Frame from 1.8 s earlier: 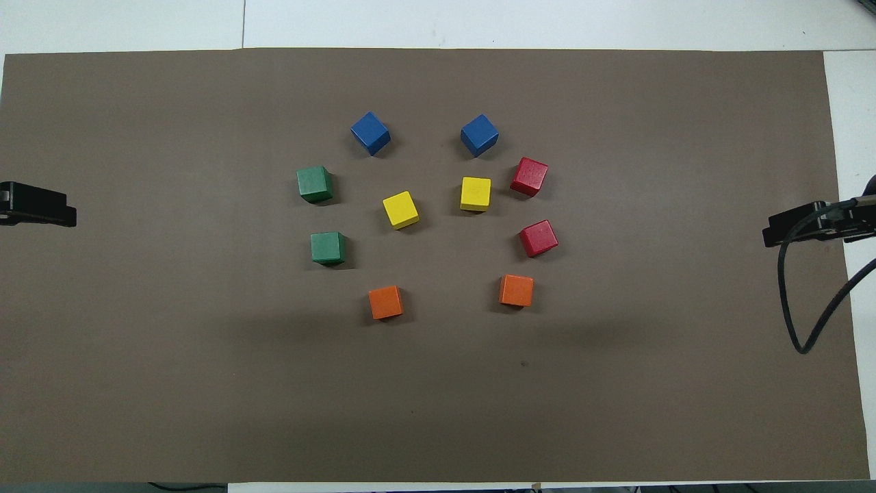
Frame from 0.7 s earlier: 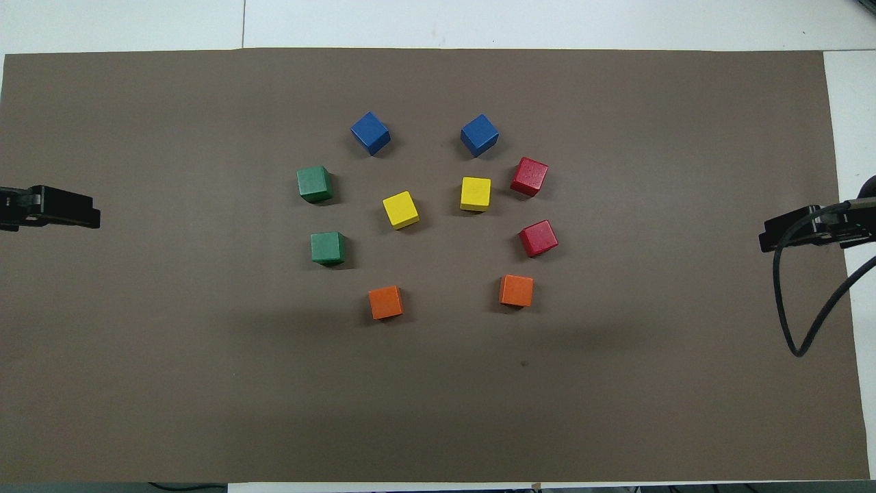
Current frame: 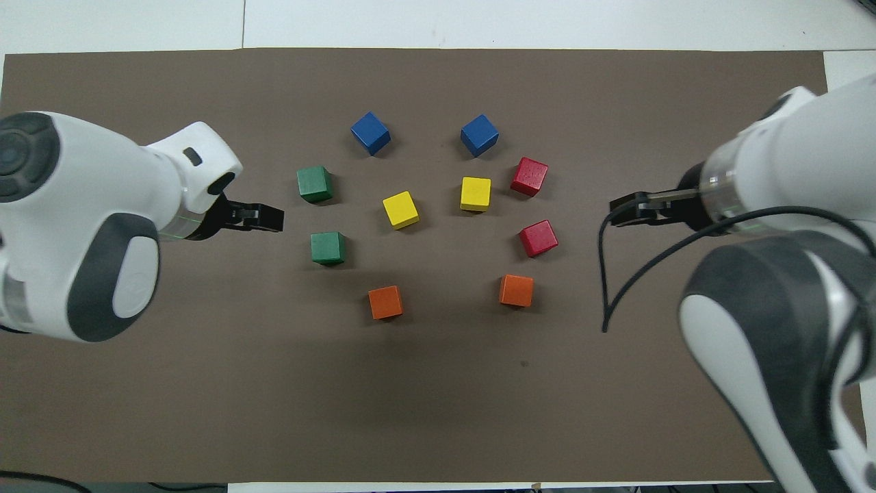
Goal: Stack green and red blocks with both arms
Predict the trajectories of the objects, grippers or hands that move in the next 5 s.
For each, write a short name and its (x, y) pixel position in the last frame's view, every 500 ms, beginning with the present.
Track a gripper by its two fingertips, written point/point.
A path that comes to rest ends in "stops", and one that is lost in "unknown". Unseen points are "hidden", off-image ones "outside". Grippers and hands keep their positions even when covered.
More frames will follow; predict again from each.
green block: (327, 248) (327, 248) (327, 248) (327, 248) (327, 248) (327, 248) (222, 244) (121, 257) (116, 271) stops
red block: (538, 238) (538, 238) (538, 238) (538, 238) (539, 237) (541, 236) (635, 188) (693, 177) (685, 186) (682, 192) (681, 194)
robot's left gripper: (274, 222)/(217, 219) (332, 229)/(283, 224) (340, 235)/(293, 234) (348, 238)/(302, 241) (347, 244)/(310, 246) (343, 245)/(316, 247) (238, 232)/(210, 234) (123, 259)/(96, 259) (129, 268)/(103, 268) (131, 272)/(104, 272) (129, 267)/(89, 265)
robot's right gripper: (684, 214)/(616, 218) (587, 224)/(534, 229) (583, 225)/(531, 230) (574, 230)/(525, 236) (567, 237)/(520, 243) (558, 239)/(528, 243) (686, 169)/(656, 175) (708, 182)/(678, 184) (700, 191)/(672, 192) (699, 195)/(672, 196) (697, 197)/(670, 198)

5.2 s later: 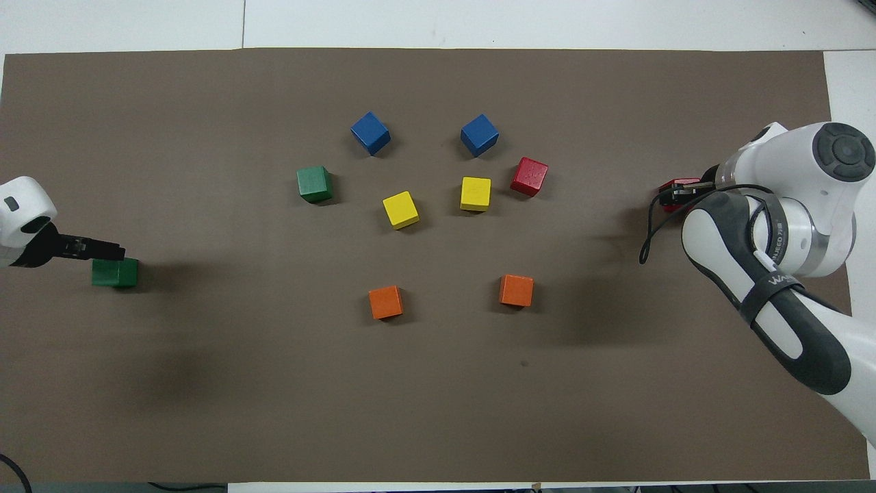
green block: (315, 183) (315, 183) (315, 183) (315, 183) (316, 184) (315, 185) (260, 175) (110, 208) (81, 250) (91, 263) (96, 267)
red block: (528, 175) (528, 175) (528, 175) (528, 175) hidden hidden (528, 175) (528, 175) hidden (680, 164) (707, 170)
robot's left gripper: (118, 255)/(71, 252) (215, 193)/(162, 199) (316, 182)/(267, 187) (332, 178)/(285, 185) (334, 180)/(289, 187) (328, 183)/(299, 189) (293, 175)/(266, 181) (124, 207)/(91, 208) (86, 255)/(55, 252) (105, 268)/(75, 266) (111, 271)/(82, 270)
robot's right gripper: (701, 198)/(667, 199) (742, 183)/(688, 186) (673, 148)/(613, 157) (597, 152)/(547, 152) (568, 150)/(521, 143) (564, 151)/(519, 140) (555, 166)/(510, 154) (551, 180)/(514, 169) (576, 169)/(547, 165) (721, 158)/(688, 164) (722, 164)/(691, 169)

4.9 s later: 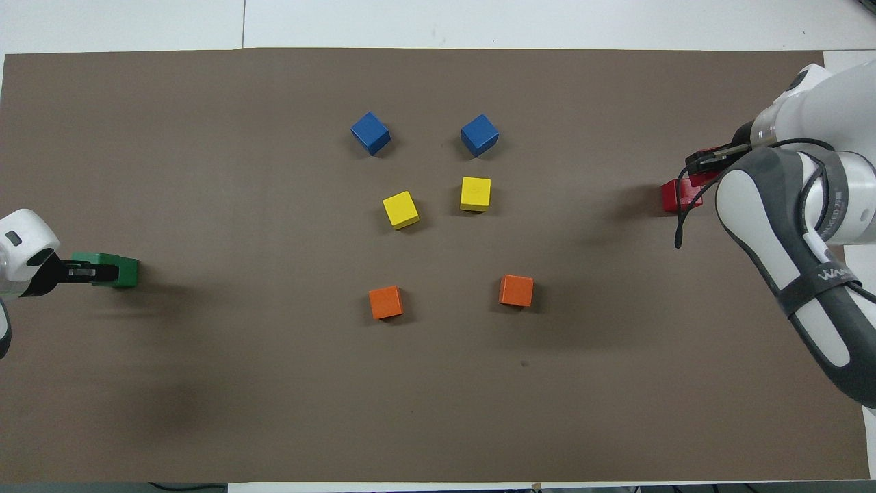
red block: (709, 167) (697, 182) stops
robot's left gripper: (111, 271)/(82, 270) (110, 270)/(82, 269) (118, 269)/(69, 267) (85, 253)/(32, 249) (37, 227)/outside (22, 212)/outside (36, 210)/outside (51, 209)/outside (34, 214)/outside (51, 199)/outside (50, 198)/outside
robot's right gripper: (725, 162)/(694, 168) (715, 171)/(685, 175) (716, 179)/(686, 182) (714, 181)/(685, 182) (710, 185)/(682, 185) (712, 185)/(680, 185) (727, 181)/(675, 183) (772, 187)/(711, 194) (820, 207)/(748, 217) (810, 203)/(739, 213) (812, 210)/(741, 220)

